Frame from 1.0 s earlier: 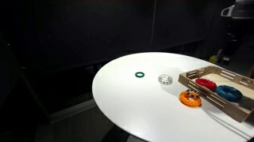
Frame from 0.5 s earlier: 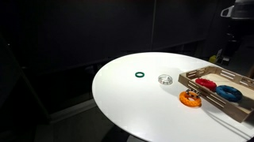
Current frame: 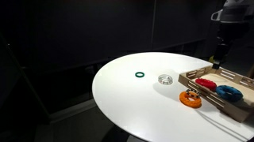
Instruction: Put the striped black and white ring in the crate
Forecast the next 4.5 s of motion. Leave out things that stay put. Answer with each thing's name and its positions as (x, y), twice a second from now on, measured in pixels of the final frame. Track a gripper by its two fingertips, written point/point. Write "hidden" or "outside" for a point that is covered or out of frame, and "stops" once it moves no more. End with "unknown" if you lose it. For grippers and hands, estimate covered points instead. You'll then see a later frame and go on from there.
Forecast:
black and white striped ring: (193, 93) (193, 93) (193, 94) (193, 94) (193, 94) (191, 92) (188, 89) (191, 79) (204, 74) (206, 82)
robot gripper: (215, 69)/(221, 63) (202, 78)/(209, 71) (196, 86)/(203, 78) (192, 93)/(198, 85) (188, 101)/(194, 92) (187, 98)/(191, 91) (186, 92)/(189, 87) (188, 81)/(191, 77) (202, 73)/(206, 69) (212, 70)/(217, 64)

